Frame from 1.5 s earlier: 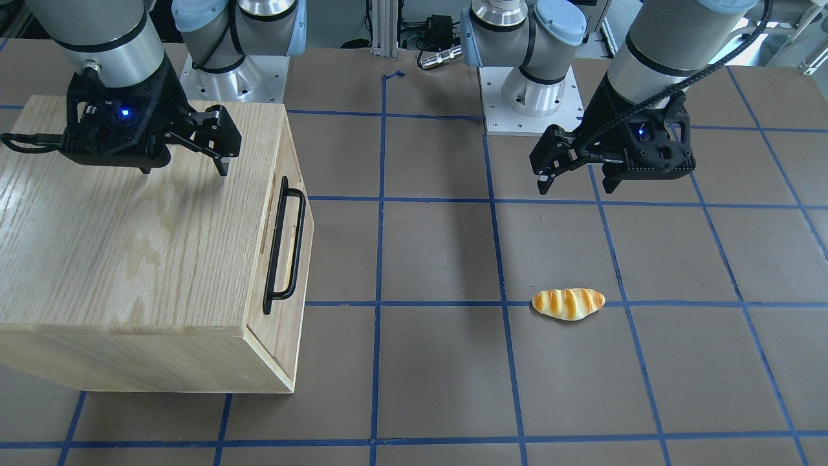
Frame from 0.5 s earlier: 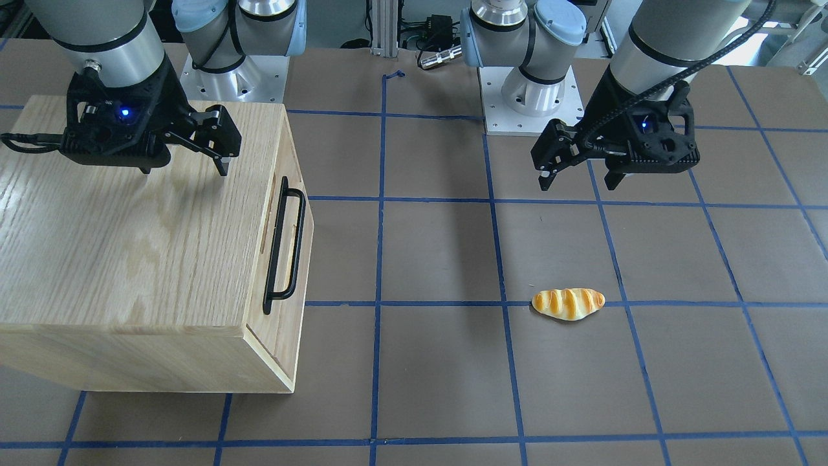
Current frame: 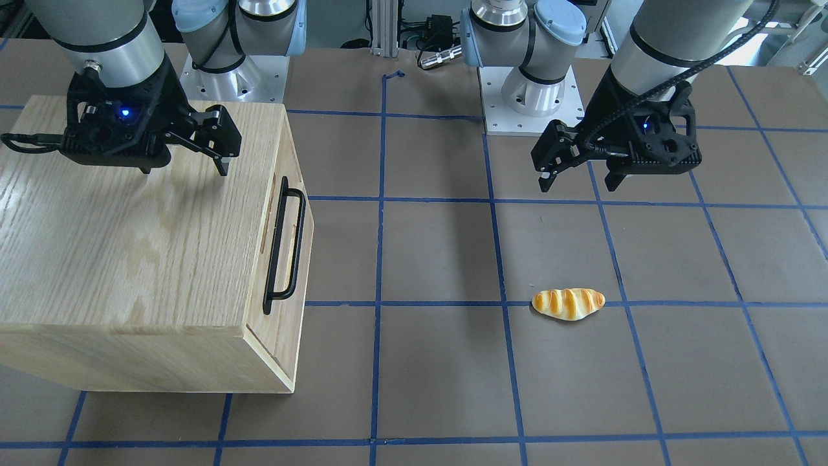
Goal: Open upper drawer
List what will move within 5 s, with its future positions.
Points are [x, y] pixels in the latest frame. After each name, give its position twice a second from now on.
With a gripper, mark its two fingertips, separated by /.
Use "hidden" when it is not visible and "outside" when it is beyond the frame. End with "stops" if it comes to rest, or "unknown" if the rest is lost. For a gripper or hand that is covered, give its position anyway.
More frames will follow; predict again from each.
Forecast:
robot's left gripper: [607, 187]/[546, 189] [602, 191]/[542, 192] [569, 197]/[508, 199] [517, 202]/[456, 203] [434, 218]/[374, 219] [384, 229]/[324, 230] [355, 238]/[295, 238] [346, 241]/[288, 241] [345, 244]/[287, 244] [347, 246]/[290, 247] [358, 250]/[300, 252]

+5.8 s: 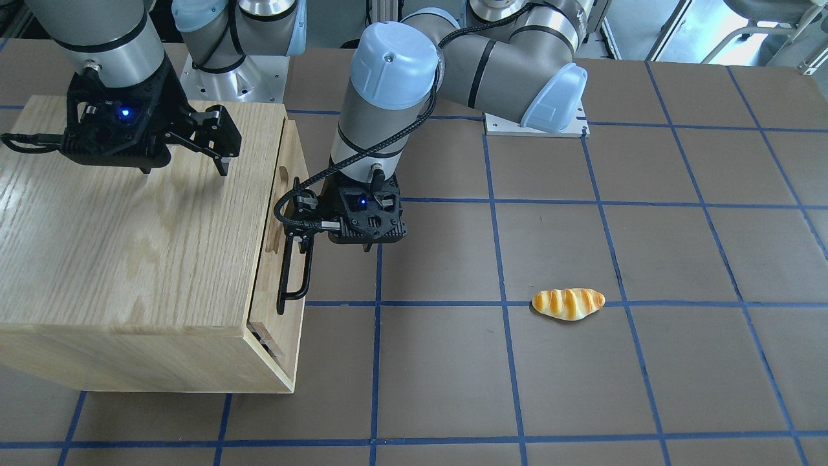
wooden upper drawer with black handle: [182, 237] [189, 237] [197, 237] [215, 237] [225, 237] [234, 237] [246, 237] [258, 237] [271, 237] stops
robot's left gripper: [363, 246]/[305, 249] [372, 245]/[315, 249] [382, 243]/[325, 248] [393, 245]/[336, 251] [408, 246]/[352, 252] [415, 247]/[358, 252] [432, 251]/[375, 256] [445, 253]/[388, 259] [466, 253]/[410, 259] [489, 241]/[430, 246] [596, 203]/[533, 209]

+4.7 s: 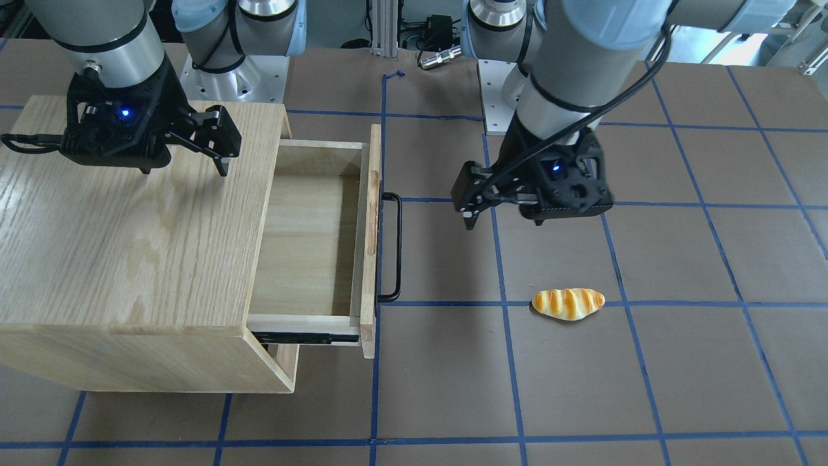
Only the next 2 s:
robot's left gripper: [533, 222]/[471, 226] [649, 191]/[585, 198] [660, 185]/[597, 193] [649, 192]/[586, 199] [644, 193]/[581, 199]

